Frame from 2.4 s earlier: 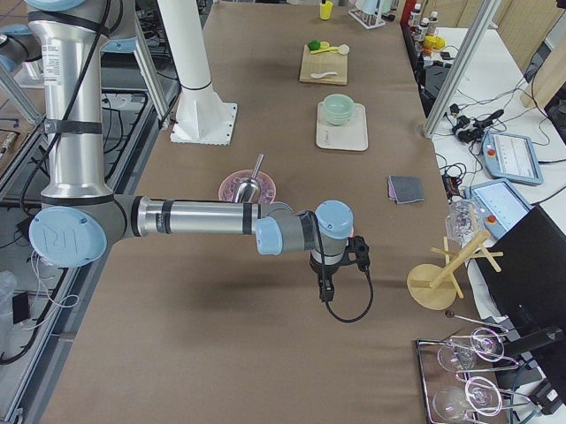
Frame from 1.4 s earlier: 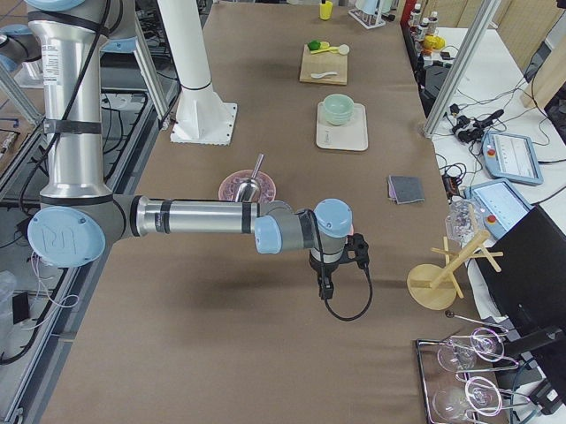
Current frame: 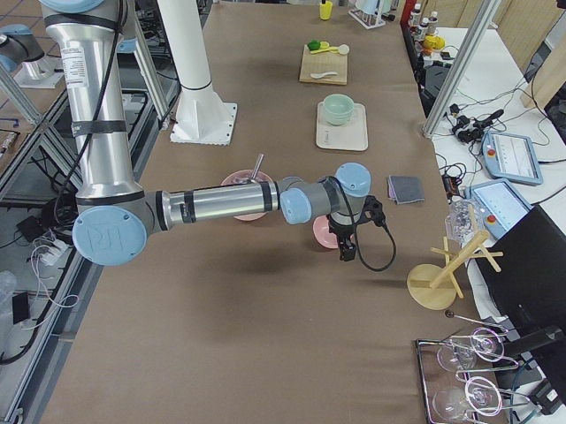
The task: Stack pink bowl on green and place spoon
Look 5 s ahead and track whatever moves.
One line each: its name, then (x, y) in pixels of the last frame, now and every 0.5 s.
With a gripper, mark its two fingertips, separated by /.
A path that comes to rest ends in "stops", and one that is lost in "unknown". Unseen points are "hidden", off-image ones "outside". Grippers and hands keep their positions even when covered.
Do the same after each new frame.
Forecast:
small pink bowl: (333, 231) (333, 231) (333, 231) (333, 231) (333, 231) (333, 230) (333, 226) (333, 222) (343, 192) (355, 138) (354, 112)
robot's left gripper: outside/(324, 1) outside/(325, 1) outside/(324, 1) outside/(325, 1) outside/(324, 2) outside/(324, 3) outside/(324, 3) (329, 1)/(327, 7) (336, 14)/(335, 20) (337, 36)/(339, 43) (331, 58)/(335, 64)
robot's right gripper: (332, 234)/(343, 259) (330, 223)/(341, 246) (326, 226)/(336, 249) (332, 229)/(341, 252) (336, 235)/(341, 258) (333, 235)/(339, 257) (333, 232)/(339, 255) (331, 237)/(335, 254) (345, 206)/(345, 208) (356, 146)/(356, 147) (345, 114)/(345, 115)

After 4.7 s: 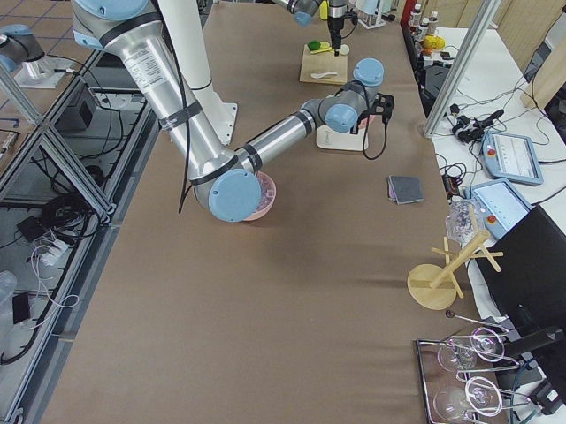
small pink bowl: (357, 117) (352, 107) (346, 98) (341, 89) (341, 91) (340, 97) (340, 103) stops
white spoon: (324, 75) hidden hidden hidden hidden hidden (346, 64) hidden hidden hidden hidden
robot's left gripper: (334, 48)/(337, 55) (332, 63)/(335, 69) (329, 70)/(332, 75) (328, 73)/(328, 74) (326, 73)/(327, 74) (334, 64)/(335, 66) (348, 63)/(349, 64) (351, 83)/(352, 83) (349, 85)/(354, 89) (348, 55)/(350, 60) (343, 21)/(339, 28)
robot's right gripper: (352, 128)/(352, 129) (340, 107)/(340, 108) (335, 102)/(335, 103) (336, 100)/(336, 101) (338, 99)/(337, 100) (337, 104)/(337, 106) (338, 96)/(334, 108) (344, 108)/(338, 127) (347, 116)/(341, 136) (354, 140)/(351, 161) (352, 198)/(356, 222)

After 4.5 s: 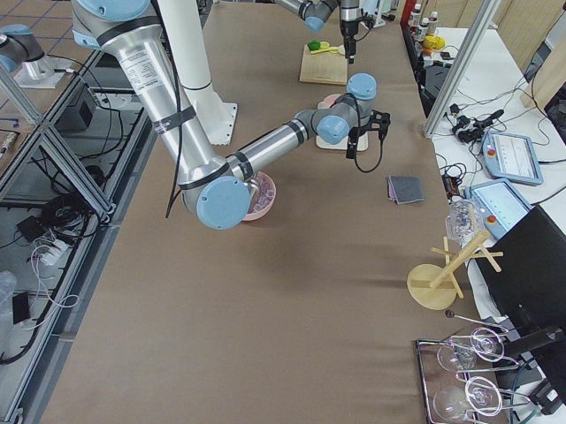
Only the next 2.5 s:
robot's left gripper: (348, 57)/(351, 63) (344, 23)/(340, 29) (334, 5)/(330, 15) outside/(330, 8) stops
robot's right gripper: (354, 137)/(350, 158) (353, 194)/(356, 218) (348, 242)/(356, 268) (346, 262)/(356, 289) (346, 264)/(355, 292) (345, 267)/(354, 295)

